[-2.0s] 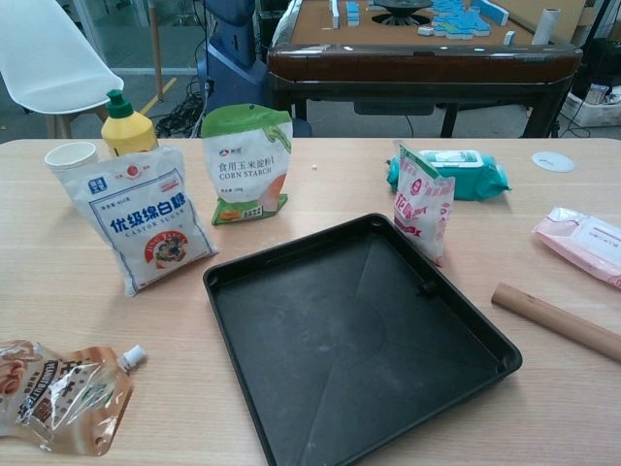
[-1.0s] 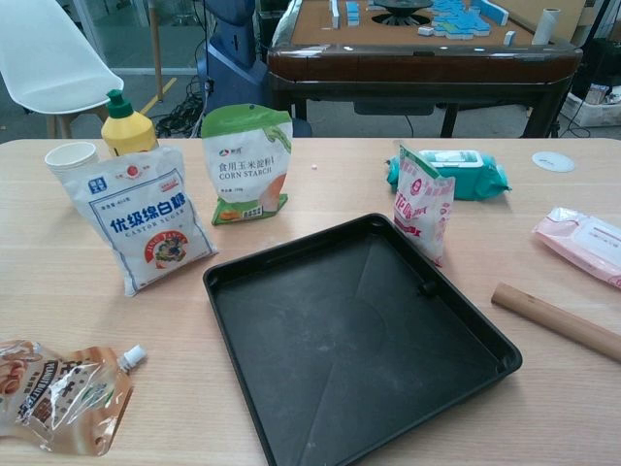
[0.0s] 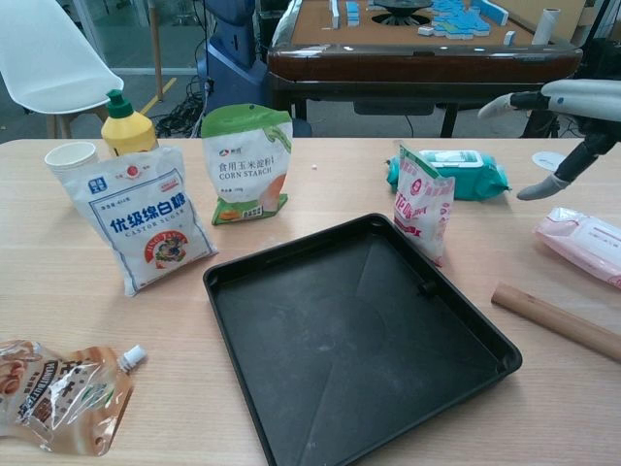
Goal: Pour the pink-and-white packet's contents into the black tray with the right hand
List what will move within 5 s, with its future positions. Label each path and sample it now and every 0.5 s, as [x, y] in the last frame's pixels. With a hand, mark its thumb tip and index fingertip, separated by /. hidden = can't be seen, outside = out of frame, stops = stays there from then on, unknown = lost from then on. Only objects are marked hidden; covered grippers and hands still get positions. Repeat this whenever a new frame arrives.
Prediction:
pink-and-white packet: [423, 204] [423, 204] [423, 204] [421, 205] [427, 209] [435, 210] [460, 224] [447, 234] [444, 235] stops
right robot hand: [519, 196]/[479, 116] [466, 207]/[429, 136] [435, 215]/[399, 149] [423, 222]/[388, 161] [423, 209]/[409, 168] [434, 208]/[431, 172] [458, 219]/[462, 181] [473, 235]/[457, 172] [492, 250]/[462, 175] [472, 265]/[433, 191] [460, 277]/[425, 201]

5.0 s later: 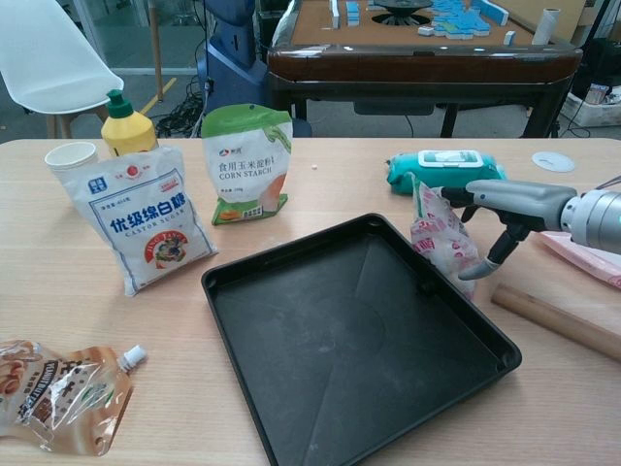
pink-and-white packet: [443, 238] [448, 242] [451, 230] [450, 204] [427, 200] [422, 211] [421, 210] [421, 211] [442, 205] [459, 218] [471, 243]
right robot hand: [460, 277]/[425, 201] [458, 276]/[430, 211] [456, 251]/[441, 205] [456, 229]/[438, 182] [444, 221]/[406, 182] [446, 220]/[399, 194] [446, 216]/[397, 196] [440, 226]/[398, 194] [450, 233]/[426, 186] [461, 241]/[453, 191] [475, 265]/[464, 214]

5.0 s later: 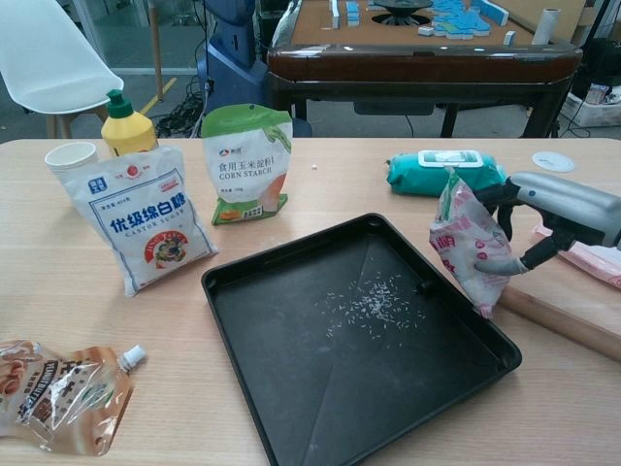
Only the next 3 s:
pink-and-white packet: [471, 243] [472, 250] [476, 238] [461, 247] [454, 260] stops
black square tray: [350, 340] [353, 339] [354, 341] [350, 342] [336, 345] stops
right robot hand: [475, 265]/[464, 214] [476, 271]/[464, 220] [480, 258]/[467, 209] [466, 267]/[447, 216] [465, 279]/[433, 211] [491, 257]/[449, 173] [579, 214]/[548, 131]

